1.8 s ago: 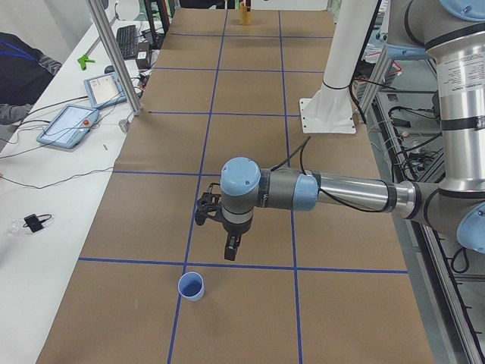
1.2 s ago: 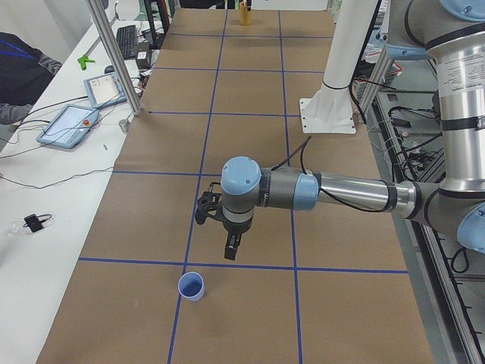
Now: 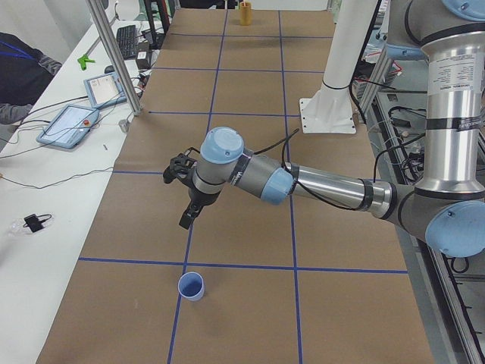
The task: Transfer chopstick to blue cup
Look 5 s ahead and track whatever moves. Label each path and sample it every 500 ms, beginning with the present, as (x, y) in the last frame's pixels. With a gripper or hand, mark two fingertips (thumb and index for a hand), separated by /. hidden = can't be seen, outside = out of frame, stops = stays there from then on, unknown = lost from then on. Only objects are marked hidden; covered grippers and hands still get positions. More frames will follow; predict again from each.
blue cup: (191, 287) (191, 287) (191, 287) (191, 287) (191, 287) (190, 262) (187, 222) (199, 171) (216, 117) (230, 111) (243, 106)
left gripper: (183, 228)/(186, 224) (176, 266)/(178, 261) (168, 303)/(171, 297) (167, 317)/(171, 310) (172, 311)/(178, 302) (172, 281)/(180, 272) (169, 236)/(178, 229) (186, 180)/(193, 175) (213, 121)/(216, 118) (228, 114)/(230, 111) (243, 107)/(245, 104)
person's hand: outside outside (72, 55)/(76, 52) (78, 57)/(83, 54) (90, 60)/(97, 59) (95, 61)/(102, 61) stops

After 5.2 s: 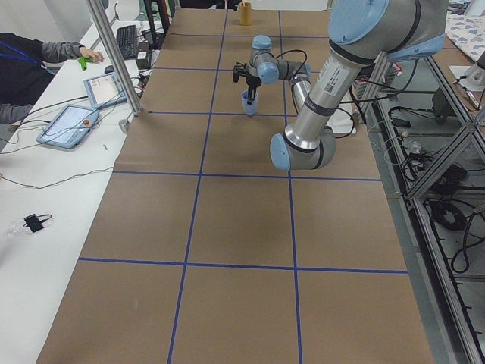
left gripper: (250, 104)/(251, 101) (247, 101)/(249, 99) (245, 99)/(246, 96) (242, 96)/(244, 94) (196, 144)/(206, 131) (160, 198)/(177, 175) (164, 237)/(176, 224) (170, 255)/(179, 252) (173, 254)/(182, 251) (176, 253)/(185, 251) (179, 253)/(187, 251)

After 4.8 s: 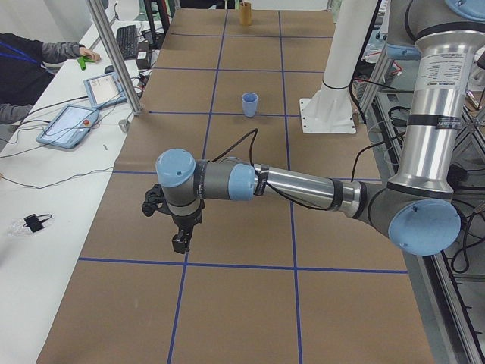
left gripper: (178, 253)/(186, 250) (180, 253)/(188, 251) (181, 254)/(189, 252) (182, 255)/(190, 252) (182, 255)/(191, 253) (184, 256)/(192, 254) (185, 257)/(193, 255) (187, 256)/(194, 254) (189, 256)/(196, 253) (191, 255)/(198, 252) (198, 255)/(203, 252)

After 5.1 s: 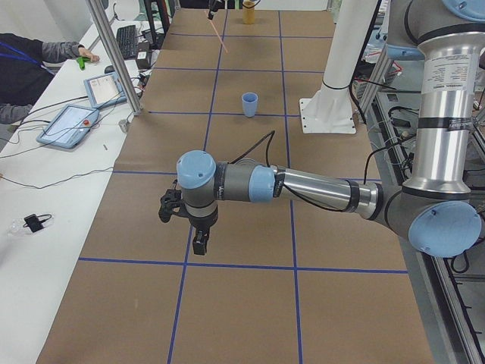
pink chopstick: (217, 34) (226, 51) (234, 68) (239, 79) (242, 85) (244, 91) (245, 93) (244, 95) (244, 97) stops
left gripper: (199, 255)/(204, 252) (201, 257)/(206, 254) (203, 260)/(208, 257) (205, 261)/(209, 258) (205, 261)/(209, 258) (205, 261)/(209, 258) (205, 262)/(209, 259) (205, 262)/(209, 259) (205, 262)/(210, 259) stops
right gripper: (209, 19)/(211, 19) (218, 37)/(221, 37) (227, 55)/(230, 56) (233, 67)/(236, 68) (235, 74)/(238, 75) (238, 81)/(241, 82) (239, 83)/(242, 84) (233, 77)/(236, 78) (224, 67)/(227, 67) (215, 57)/(217, 56) (214, 44)/(216, 42)

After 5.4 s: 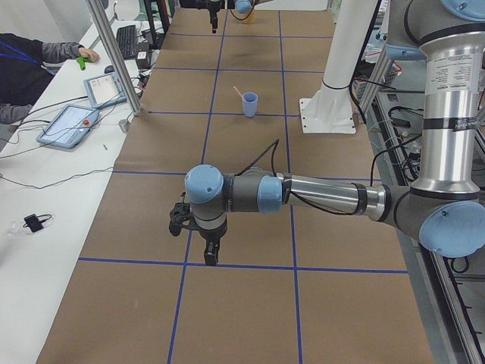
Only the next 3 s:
right gripper: (213, 33)/(215, 32) outside outside outside (247, 5)/(249, 5) stops

